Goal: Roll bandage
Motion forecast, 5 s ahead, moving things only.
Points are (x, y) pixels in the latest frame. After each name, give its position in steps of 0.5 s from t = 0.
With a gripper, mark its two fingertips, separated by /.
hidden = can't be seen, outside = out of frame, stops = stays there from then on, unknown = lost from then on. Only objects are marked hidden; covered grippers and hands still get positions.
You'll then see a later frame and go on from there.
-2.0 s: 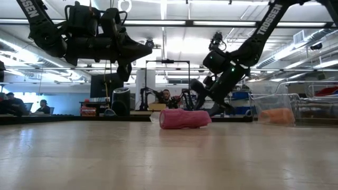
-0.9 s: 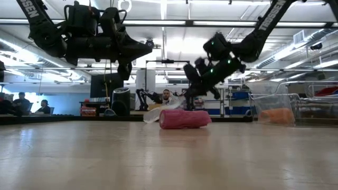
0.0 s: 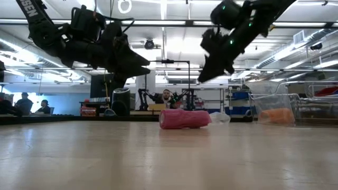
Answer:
clear zip bag: (205, 118) (205, 118) (203, 111) (194, 68) (194, 4) (195, 2) (194, 1) (194, 3) (193, 12) (187, 30) (172, 59)
robot's left gripper: (150, 71)/(150, 63) (149, 73)/(149, 65) (150, 71)/(150, 64) (146, 8)/outside outside outside outside outside (169, 22)/(169, 22) (159, 1)/(159, 1) (147, 41)/(147, 41)
robot's right gripper: (198, 80)/(200, 81) (198, 117)/(203, 118) (196, 119)/(196, 119) (195, 40)/(195, 40) outside outside outside outside outside (212, 0)/(217, 3) (204, 8)/(208, 13)

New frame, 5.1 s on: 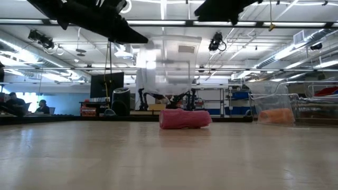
clear zip bag: (170, 65) (172, 71) (175, 73) (174, 75) (171, 73) (169, 68) stops
robot's left gripper: (147, 41)/(147, 41) (151, 42)/(151, 42) (155, 44)/(155, 44) (155, 45)/(155, 45) (152, 43)/(152, 43) (152, 35)/(152, 35) (151, 34)/(151, 34) (150, 35)/(150, 35) (148, 39)/(148, 39) stops
robot's right gripper: (196, 13)/(199, 18) (155, 24)/(159, 26) (153, 37)/(156, 39) (156, 40)/(156, 40) (167, 42)/(167, 42) (184, 38)/(184, 38) (196, 45)/(196, 46) (208, 50)/(208, 51) (191, 27)/(190, 29) (172, 30)/(172, 30) (169, 40)/(169, 40)

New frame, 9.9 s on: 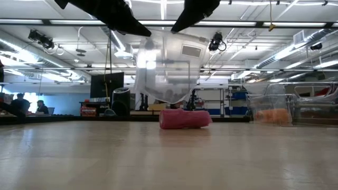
clear zip bag: (170, 65) (164, 61) (158, 56) (160, 58) (176, 63) (175, 66) (174, 69) (169, 67) (161, 61) (159, 61) (175, 59)
robot's left gripper: (150, 34)/(150, 34) (151, 33)/(151, 33) (155, 24)/(155, 24) (160, 27)/(160, 27) (172, 31)/(172, 31) (173, 34)/(173, 34) (171, 42)/(171, 42) (171, 41)/(171, 41) (165, 29)/(165, 29) (162, 26)/(162, 26) (156, 36)/(156, 36)
robot's right gripper: (172, 32)/(172, 32) (172, 36)/(172, 37) (169, 34)/(169, 34) (173, 36)/(172, 38) (182, 46)/(182, 46) (179, 53)/(179, 54) (178, 45)/(177, 48) (172, 57)/(172, 57) (158, 41)/(159, 43) (162, 46)/(164, 47) (188, 9)/(189, 13)

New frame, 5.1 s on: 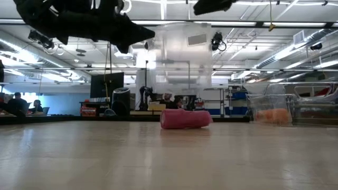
clear zip bag: (180, 59) (175, 39) (174, 37) (168, 42) (164, 51) (168, 56) (178, 57) (176, 56) (164, 55) (155, 57) (163, 65)
robot's left gripper: (155, 34)/(155, 34) (147, 18)/(147, 17) (147, 17)/(147, 17) (148, 19)/(148, 19) (155, 27)/(155, 27) (155, 28)/(155, 28) (153, 26)/(153, 26) (154, 31)/(154, 31) (160, 24)/(160, 24) (165, 24)/(165, 24) (166, 37)/(166, 37)
robot's right gripper: (193, 8)/(194, 13) (206, 8)/(207, 14) (199, 10)/(199, 11) (185, 26)/(185, 26) (163, 38)/(163, 38) (184, 41)/(185, 43) (200, 31)/(200, 36) (198, 30)/(198, 31) (178, 32)/(178, 32) (166, 31)/(166, 31) (171, 40)/(171, 41)

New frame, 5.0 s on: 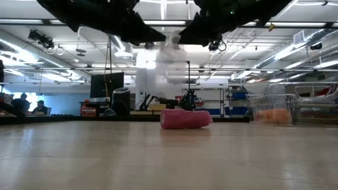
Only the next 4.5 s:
pink bandage roll: (186, 119) (186, 119) (186, 119) (186, 119) (184, 118) (182, 82) (179, 59) (178, 63) (179, 68) (180, 72)
clear zip bag: (163, 65) (166, 81) (161, 85) (157, 88) (157, 88) (152, 88) (149, 87) (146, 85) (148, 85) (154, 86)
robot's left gripper: (166, 37)/(166, 37) (158, 54)/(158, 54) (149, 61)/(150, 61) (149, 63)/(149, 63) (149, 63)/(149, 63) (146, 62)/(146, 63) (142, 63)/(143, 63) (145, 59)/(145, 59) (152, 56)/(152, 56) (168, 65)/(168, 65)
robot's right gripper: (171, 40)/(171, 41) (197, 40)/(198, 42) (205, 70)/(200, 73) (199, 119)/(194, 111) (197, 122)/(192, 116) (195, 91)/(194, 90) (185, 52)/(185, 51) (186, 66)/(186, 64) (183, 66)/(183, 65) (188, 72)/(187, 70)

